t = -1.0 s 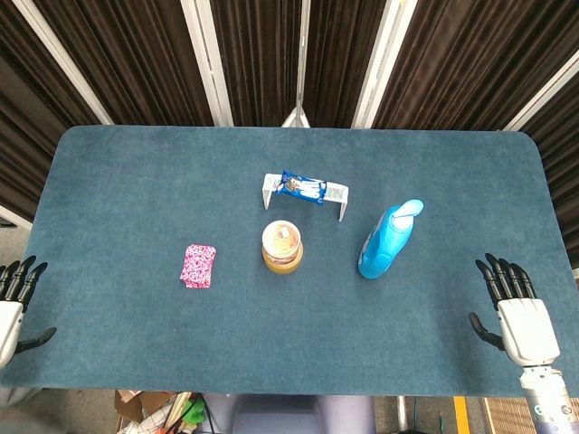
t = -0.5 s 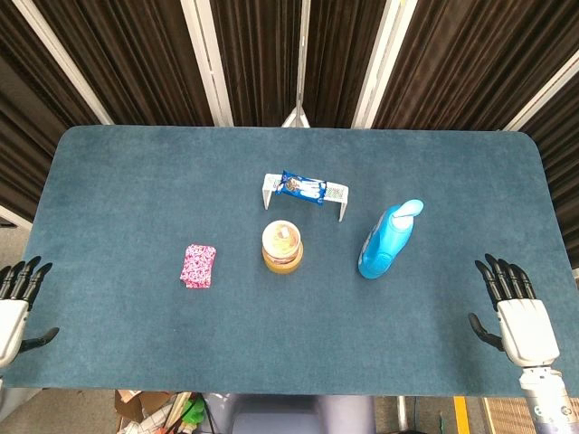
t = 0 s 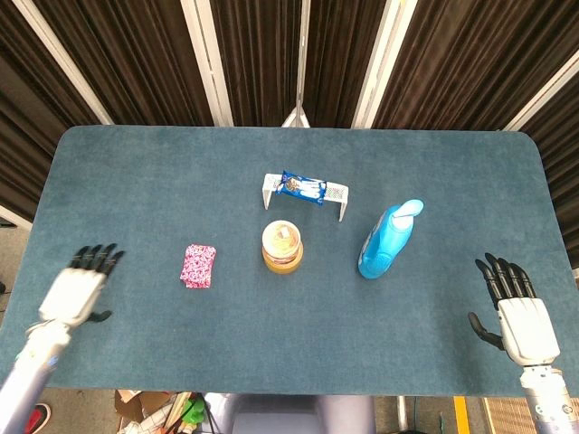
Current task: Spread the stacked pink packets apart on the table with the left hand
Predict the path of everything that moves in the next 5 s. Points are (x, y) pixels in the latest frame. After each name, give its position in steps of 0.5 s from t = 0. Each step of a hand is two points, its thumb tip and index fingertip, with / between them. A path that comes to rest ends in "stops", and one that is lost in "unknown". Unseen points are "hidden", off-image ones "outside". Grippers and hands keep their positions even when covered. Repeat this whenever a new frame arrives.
pink patterned packet: (198, 264) (198, 264) (198, 264) (201, 261) (192, 256) (158, 263) (157, 270) stops
pink patterned packet: (199, 266) (199, 266) (199, 266) (201, 264) (204, 259) (204, 259) (204, 259) (204, 259) (204, 260) (206, 262) (217, 271)
left robot hand: (111, 313)/(124, 251) (167, 294)/(184, 240) (184, 288)/(203, 236) (187, 285)/(203, 239) (176, 281)/(192, 233) (151, 287)/(165, 239) (160, 287)/(172, 233) (180, 287)/(194, 233) (194, 286)/(210, 235) (197, 286)/(213, 240) (208, 294)/(226, 249)

